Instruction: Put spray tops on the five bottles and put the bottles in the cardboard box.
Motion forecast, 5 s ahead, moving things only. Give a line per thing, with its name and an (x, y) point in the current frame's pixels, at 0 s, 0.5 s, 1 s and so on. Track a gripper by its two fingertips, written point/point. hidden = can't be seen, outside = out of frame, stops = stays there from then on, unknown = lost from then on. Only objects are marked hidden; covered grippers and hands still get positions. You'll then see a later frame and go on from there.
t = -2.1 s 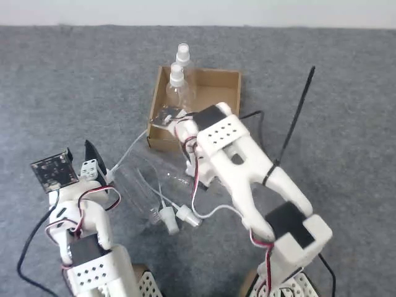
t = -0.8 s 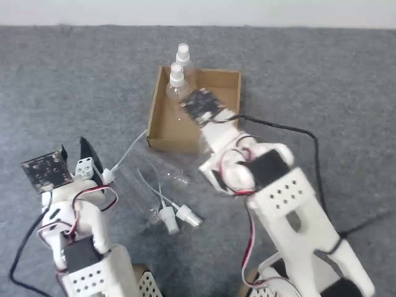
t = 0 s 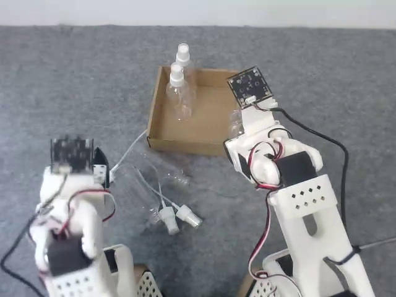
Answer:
clear plastic bottle: (242, 127) (242, 128) (277, 118) (304, 114) (309, 114) (309, 114) (309, 114) (309, 114) (309, 114) (305, 115) (289, 119)
left gripper: (77, 150)/(98, 147) (92, 158)/(114, 161) (129, 168)/(142, 181) (158, 182)/(161, 201) (178, 198)/(173, 217) (185, 205)/(179, 222) (190, 203)/(186, 213) (197, 190)/(195, 200) (194, 173)/(196, 183) (178, 156)/(185, 165) (172, 134)/(185, 142)
right gripper: (231, 135)/(254, 125) (231, 135)/(254, 126) (263, 121)/(289, 118) (289, 116)/(315, 118) (295, 114)/(321, 118) (295, 114)/(321, 118) (295, 114)/(321, 118) (295, 114)/(321, 118) (295, 114)/(321, 118) (288, 111)/(318, 119) (271, 114)/(303, 120)

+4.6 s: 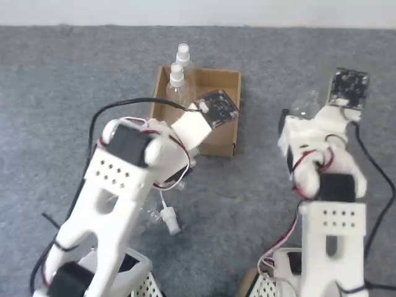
clear plastic bottle: (304, 115) (285, 120) (267, 125) (249, 130) (238, 135) (226, 140) (208, 152) (209, 153) (212, 153) (215, 155) (216, 155)
white spray top with tube: hidden hidden hidden (172, 90) (148, 87) (118, 84) (143, 88) (165, 89) (174, 95) (191, 106) (200, 125)
left gripper: (174, 153)/(183, 161) (171, 130)/(185, 137) (169, 107)/(187, 113) (166, 84)/(190, 90) (136, 82)/(164, 81) (104, 76)/(134, 69) (128, 80)/(158, 74) (152, 79)/(180, 76) (163, 87)/(189, 85) (182, 97)/(206, 99) (191, 120)/(214, 123)
right gripper: (286, 110)/(317, 119) (267, 115)/(299, 120) (248, 120)/(282, 122) (230, 125)/(265, 123) (219, 131)/(254, 127) (208, 138)/(240, 128) (190, 154)/(218, 134) (190, 154)/(217, 134) (192, 153)/(218, 133) (194, 153)/(218, 133) (195, 152)/(218, 133)

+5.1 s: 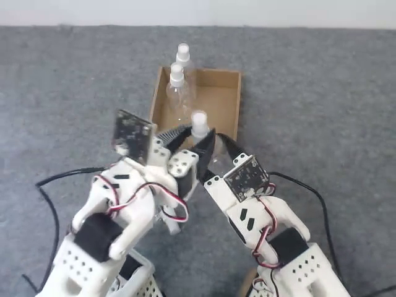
clear plastic bottle: (216, 155) (216, 155) (216, 155) (216, 155) (216, 155) (216, 157) (198, 140) (178, 125) (170, 119) stops
white spray top with tube: (201, 129) (213, 138) (213, 148) (212, 150) (212, 150) (211, 152) (194, 125) (171, 106) (164, 99) (163, 102) (165, 103)
left gripper: (192, 126)/(215, 129) (206, 133)/(226, 141) (204, 145)/(225, 159) (195, 150)/(217, 165) (149, 130)/(175, 136) (98, 123)/(123, 119) (80, 132)/(102, 125) (77, 134)/(98, 126) stops
right gripper: (195, 152)/(218, 133) (196, 152)/(221, 134) (195, 151)/(218, 132) (195, 150)/(218, 132) (196, 150)/(218, 133) (196, 154)/(219, 136) (184, 135)/(207, 122) (165, 124)/(189, 110) (154, 113)/(181, 103) (152, 114)/(179, 106) (152, 116)/(180, 108)

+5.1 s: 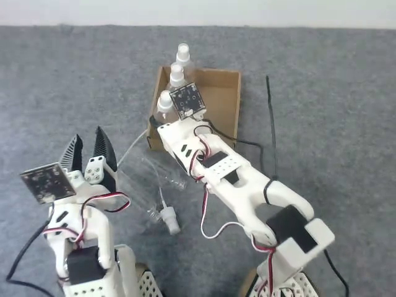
white spray top with tube: (165, 103) (166, 104) (167, 104) (169, 104) (171, 104) (172, 104) stops
left gripper: (77, 134)/(98, 126) (77, 134)/(98, 126) (77, 134)/(98, 126) (77, 134)/(98, 126) (77, 134)/(98, 126) (77, 134)/(98, 126) (77, 134)/(98, 126) (76, 132)/(97, 124) (72, 137)/(93, 129) (69, 144)/(88, 135) (66, 149)/(86, 139)
right gripper: (152, 116)/(180, 108) (153, 118)/(181, 110) (154, 120)/(183, 111) (156, 123)/(184, 113) (159, 126)/(186, 114) (162, 127)/(189, 115) (168, 132)/(194, 119) (180, 144)/(206, 130) (171, 159)/(194, 143) (156, 174)/(177, 155) (149, 182)/(167, 162)

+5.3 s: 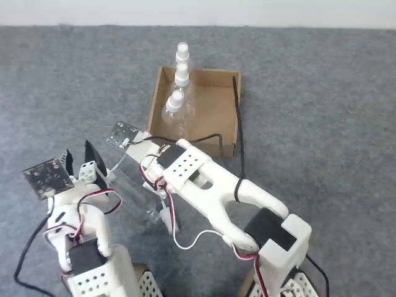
clear plastic bottle: hidden hidden (167, 176) (209, 168) (265, 155) (273, 155) (271, 155) (267, 156) (262, 157) (247, 164) (246, 165)
right gripper: (152, 181)/(168, 161) (154, 180)/(168, 162) (162, 188)/(177, 169) (202, 179)/(220, 164) (254, 161)/(277, 156) (262, 153)/(283, 163) (260, 150)/(278, 165) (257, 147)/(280, 168) (253, 147)/(278, 167) (246, 141)/(272, 160) (252, 119)/(280, 136)

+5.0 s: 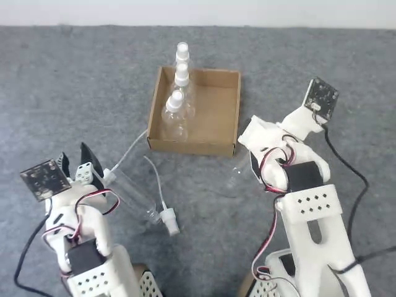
clear plastic bottle: (246, 165) (246, 165) (247, 169) (247, 172) (243, 163) (243, 163) (243, 163) (243, 163) (243, 168) (243, 181) (243, 194)
right gripper: (252, 119)/(280, 136) (257, 132)/(285, 142) (263, 146)/(290, 147) (270, 160)/(295, 152) (273, 162)/(296, 146) (261, 167)/(277, 144) (248, 174)/(254, 144) (244, 176)/(246, 147) (243, 182)/(244, 155) (245, 193)/(244, 169) (246, 205)/(244, 183)

